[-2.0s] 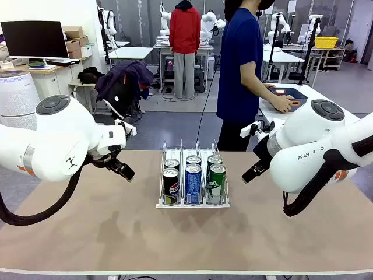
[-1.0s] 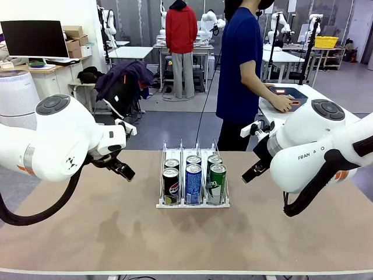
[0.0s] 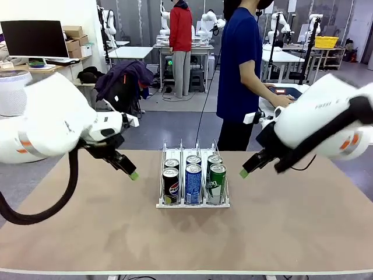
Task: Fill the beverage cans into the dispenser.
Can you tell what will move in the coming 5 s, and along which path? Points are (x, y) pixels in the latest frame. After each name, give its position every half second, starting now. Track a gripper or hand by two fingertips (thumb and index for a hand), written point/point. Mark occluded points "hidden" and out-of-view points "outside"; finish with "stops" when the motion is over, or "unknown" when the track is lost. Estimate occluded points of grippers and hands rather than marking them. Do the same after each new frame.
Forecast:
robot's left gripper: (135, 178)/(120, 168) (120, 160)/(115, 149) (117, 157)/(113, 145) (107, 130)/(105, 120) (90, 94)/(87, 83) (81, 75)/(74, 61) (82, 75)/(75, 62) (76, 61)/(64, 50) stops
robot's right gripper: (263, 164)/(246, 173) (269, 151)/(260, 156) (273, 148)/(265, 154) (275, 118)/(266, 124) (274, 82)/(262, 87) (274, 62)/(260, 68) (274, 63)/(260, 69) (277, 49)/(263, 57) (278, 50)/(263, 57) (279, 45)/(265, 52) (288, 19)/(274, 26)

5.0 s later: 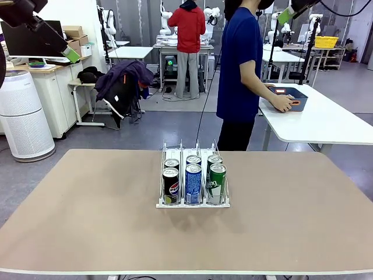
blue-gray plastic bin: (287, 99) (287, 99) (287, 99) (287, 99) (287, 99) (287, 99) (287, 99) (287, 99) (287, 99) (287, 99) (291, 79)
hand on the left: (293, 97)/(293, 103) (293, 97)/(293, 103) (293, 97)/(293, 103) (293, 97)/(293, 103) (293, 97)/(293, 103) (293, 97)/(293, 103) (293, 97)/(293, 103) (293, 97)/(293, 103) (293, 97)/(293, 104) (293, 97)/(293, 104) (297, 75)/(297, 82)
hand on the right: (274, 86)/(271, 87) (274, 86)/(271, 87) (274, 86)/(271, 87) (274, 86)/(271, 87) (274, 86)/(271, 87) (274, 86)/(271, 87) (274, 86)/(272, 87) (275, 86)/(274, 87) (275, 87)/(277, 87) (277, 88)/(280, 87) (280, 69)/(284, 67)
robot's left gripper: (77, 60)/(65, 49) (77, 60)/(65, 49) (73, 43)/(60, 35) (78, 30)/(65, 27) stops
robot's right gripper: (288, 19)/(274, 26) (291, 13)/(277, 20) (289, 17)/(274, 23) (298, 19)/(283, 25) stops

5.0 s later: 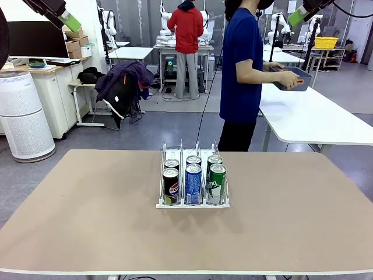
blue beverage can: hidden hidden (268, 81) hidden (198, 94) (194, 97) (191, 101) (194, 97) (197, 92) (194, 91) (193, 83)
blue-gray plastic bin: (291, 79) (288, 73) (264, 85) (225, 93) (201, 97) (199, 101) (196, 105) (200, 101) (205, 96) stops
hand on the left: (297, 75)/(297, 82) (288, 69)/(287, 75) (246, 75)/(246, 85) (194, 78)/(196, 90) (168, 83)/(165, 94) (163, 87)/(162, 98) (159, 91)/(159, 101) (173, 87)/(176, 94) (186, 83)/(193, 87) (190, 84)/(193, 89) (189, 76)/(193, 84)
hand on the right: (280, 69)/(284, 67) (282, 61)/(288, 62) (274, 73)/(279, 73) (252, 81)/(259, 83) (233, 86)/(240, 91) (230, 89)/(237, 94) (227, 92)/(235, 97) (229, 85)/(239, 96) (231, 79)/(242, 95) stops

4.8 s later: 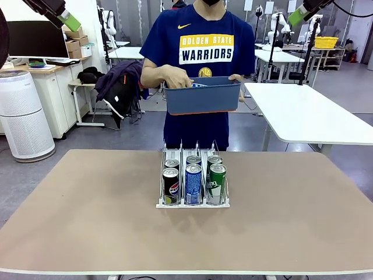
blue beverage can: (192, 88) (196, 75) (191, 59) (174, 52) (141, 57) (123, 63) (121, 68) (124, 68) (130, 67) stops
hand on the left: (192, 81)/(190, 87) (185, 69)/(196, 78) (182, 59)/(192, 64) (171, 55)/(173, 58) (149, 58)/(135, 65) (135, 62)/(115, 72) (131, 66)/(111, 76) (135, 66)/(115, 76) (141, 64)/(121, 74) stops
robot's left gripper: (77, 29)/(65, 26) (77, 29)/(65, 26) (77, 29)/(65, 26) (77, 29)/(65, 26) (77, 29)/(65, 26) (77, 29)/(65, 26) (77, 29)/(65, 26) (77, 29)/(65, 26) (78, 31)/(65, 27) (90, 47)/(80, 38) (99, 50)/(89, 40)

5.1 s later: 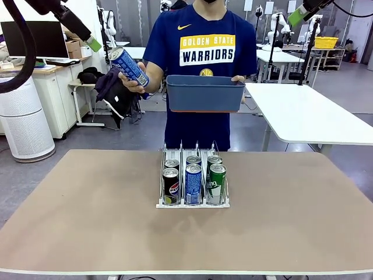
blue beverage can: (129, 67) (126, 67) (124, 65) (121, 64) stops
hand on the left: (140, 64)/(120, 74) (137, 64)/(118, 74) (135, 62)/(115, 73) (133, 61)/(113, 71) (133, 61)/(113, 71) (133, 61)/(112, 71) (133, 61)/(112, 71) (133, 61)/(112, 72) (132, 61)/(112, 72) (133, 62)/(112, 73) (135, 62)/(116, 74)
robot's left gripper: (98, 49)/(88, 39) (100, 51)/(90, 40) (113, 61)/(107, 49) (121, 61)/(114, 50) (121, 62)/(114, 51) (121, 63)/(114, 52) (121, 61)/(121, 60) (122, 63)/(118, 56) stops

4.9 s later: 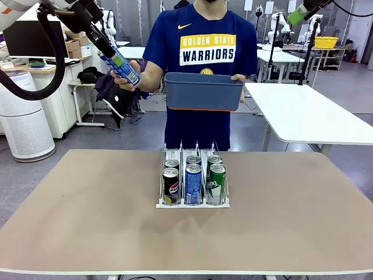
blue beverage can: (119, 65) (119, 66) (119, 67) (119, 68) (119, 68) (121, 70) (131, 89) (135, 105) (147, 117) (161, 129) (172, 138)
blue-gray plastic bin: (204, 92) (201, 91) (198, 90) (197, 90) (196, 90) (198, 91) (198, 91) (200, 92) stops
hand on the left: (132, 61)/(112, 72) (146, 66)/(133, 83) (160, 70)/(154, 94) (163, 72)/(159, 96) (164, 72)/(159, 96) (166, 75)/(160, 98) (167, 75)/(161, 98) (168, 75)/(163, 99) outside outside outside
hand on the right: (231, 78)/(242, 97) (229, 77)/(240, 96) (227, 76)/(237, 95) (226, 76)/(236, 95) (225, 75)/(235, 95) (227, 76)/(236, 94) stops
robot's left gripper: (121, 64)/(117, 57) (121, 64)/(117, 57) (121, 64)/(117, 57) (121, 64)/(117, 57) (121, 64)/(117, 57) (122, 65)/(118, 58) (134, 84)/(128, 78) (141, 103)/(134, 97) (141, 103)/(134, 97) (156, 114)/(147, 108) (182, 138)/(169, 130)

